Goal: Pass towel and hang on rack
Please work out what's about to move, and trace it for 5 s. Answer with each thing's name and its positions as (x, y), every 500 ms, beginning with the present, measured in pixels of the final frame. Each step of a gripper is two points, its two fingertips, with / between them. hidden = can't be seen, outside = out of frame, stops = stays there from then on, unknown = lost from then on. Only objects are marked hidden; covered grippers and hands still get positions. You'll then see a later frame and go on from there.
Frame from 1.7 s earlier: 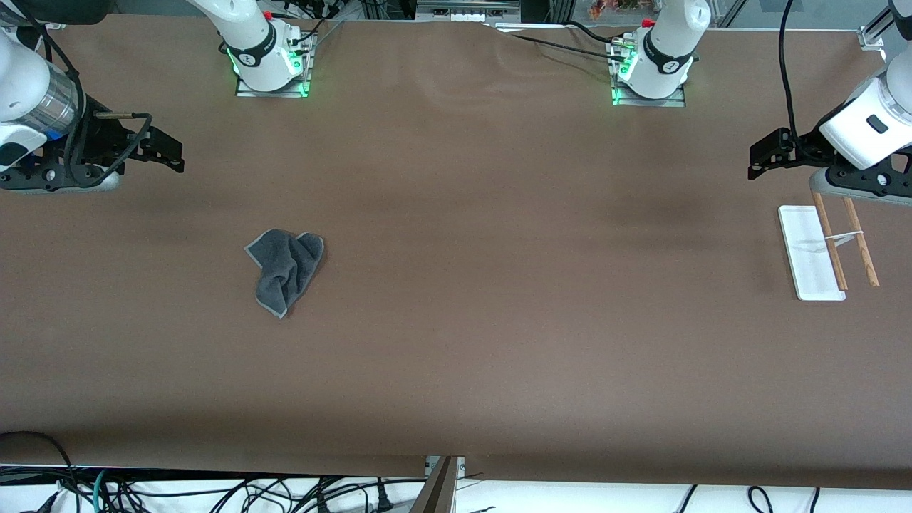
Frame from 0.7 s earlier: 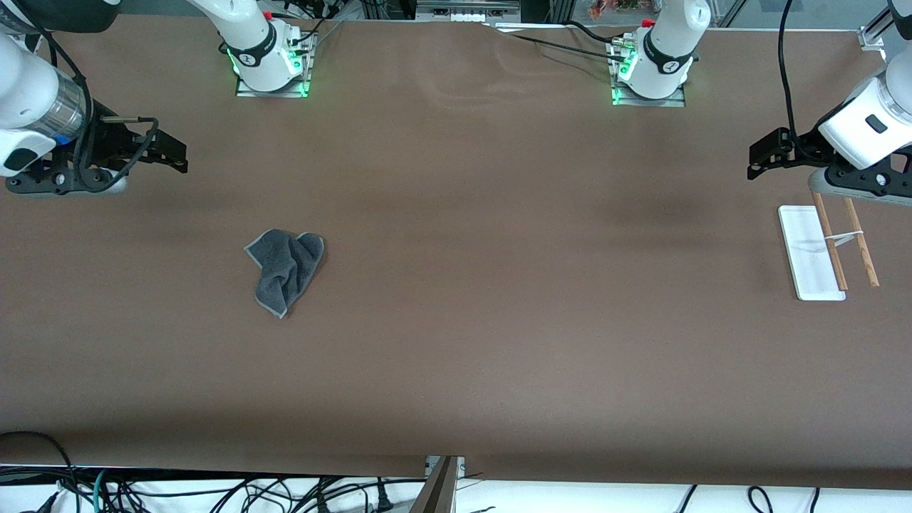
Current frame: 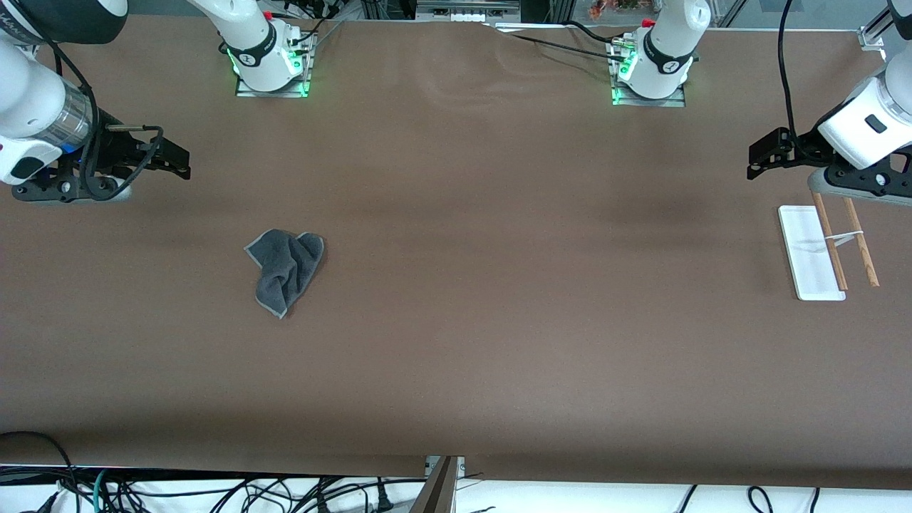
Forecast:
dark gray towel: (285, 268) (285, 268) (285, 268) (285, 268) (285, 268) (285, 268) (283, 268) (282, 268) (286, 268) (328, 244) (399, 220)
robot's left gripper: (750, 174)/(807, 183) (749, 174)/(805, 183) (746, 173)/(802, 183) (745, 173)/(801, 182) (745, 172)/(801, 182) (745, 172)/(801, 182) (744, 171)/(800, 181) (744, 171)/(800, 181) (744, 170)/(800, 180) (744, 168)/(800, 178) (694, 155)/(744, 171)
robot's right gripper: (132, 177)/(186, 175) (154, 195)/(204, 193) (180, 211)/(221, 208) (210, 233)/(245, 230) (219, 241)/(252, 239) (236, 246)/(263, 245) (245, 248)/(251, 248) (248, 250)/(249, 250) (254, 245)/(255, 245) (308, 219)/(309, 219) (404, 183)/(404, 183)

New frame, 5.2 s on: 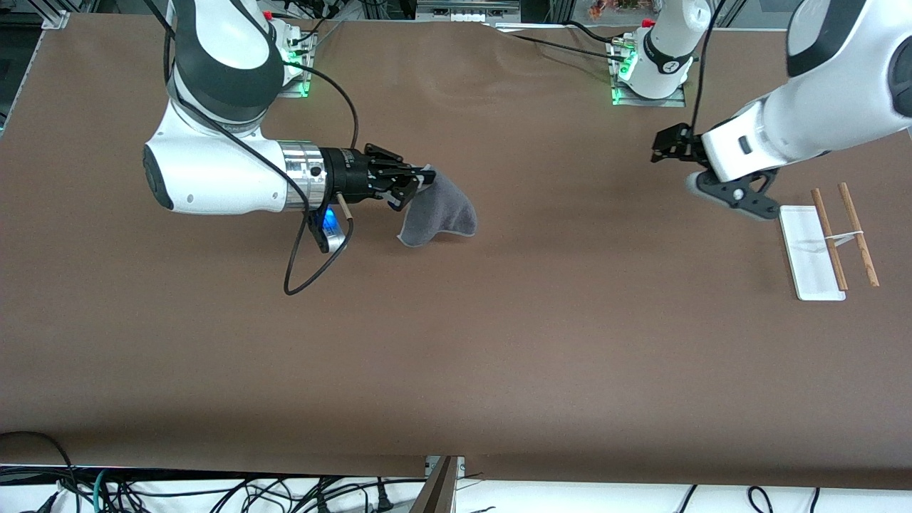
dark gray towel: (436, 209) (503, 211) (521, 207) (528, 208) (525, 206) (544, 209) (607, 226) (669, 242) (743, 251) (822, 234) (836, 228)
robot's left gripper: (655, 157)/(700, 177) (604, 170)/(632, 207) (586, 191)/(595, 236) (564, 200)/(561, 244) (539, 208)/(536, 232) (540, 221)/(540, 223) (572, 229)/(572, 231) (642, 228)/(642, 229) (776, 229)/(775, 231) (867, 205)/(868, 206) (871, 213)/(871, 214)
robot's right gripper: (433, 176)/(434, 176) (501, 171)/(502, 172) (536, 168)/(536, 169) (539, 168)/(540, 169) (539, 170)/(539, 170) (534, 168)/(536, 181) (499, 173)/(503, 220) (405, 191)/(418, 237) (296, 188)/(325, 215) (190, 179)/(238, 186) (150, 199)/(202, 198)

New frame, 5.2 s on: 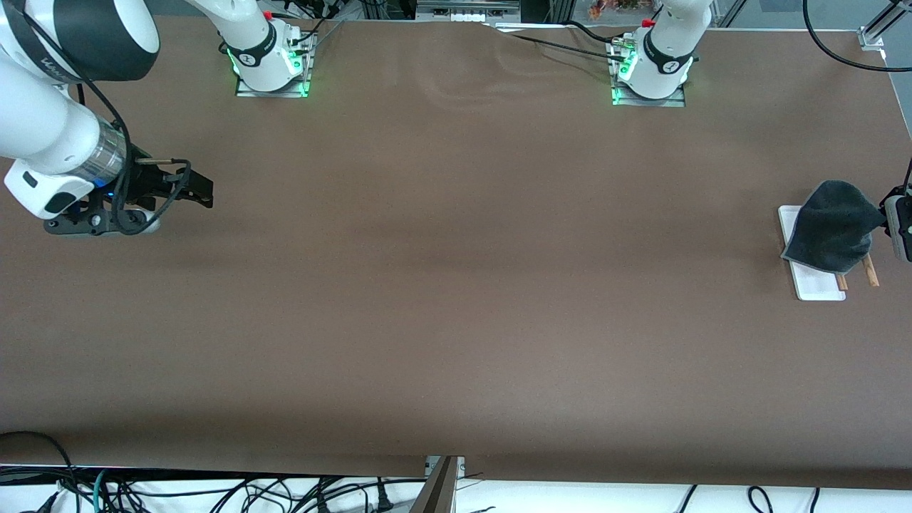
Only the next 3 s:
robot's left gripper: (869, 217)/(869, 218) (870, 207)/(875, 225) (905, 202)/outside outside (863, 205)/(895, 244) (788, 182)/(833, 209) (725, 175)/(780, 187)
robot's right gripper: (156, 205)/(208, 203) (142, 207)/(197, 203) (136, 208)/(191, 204) (132, 206)/(188, 205) stops

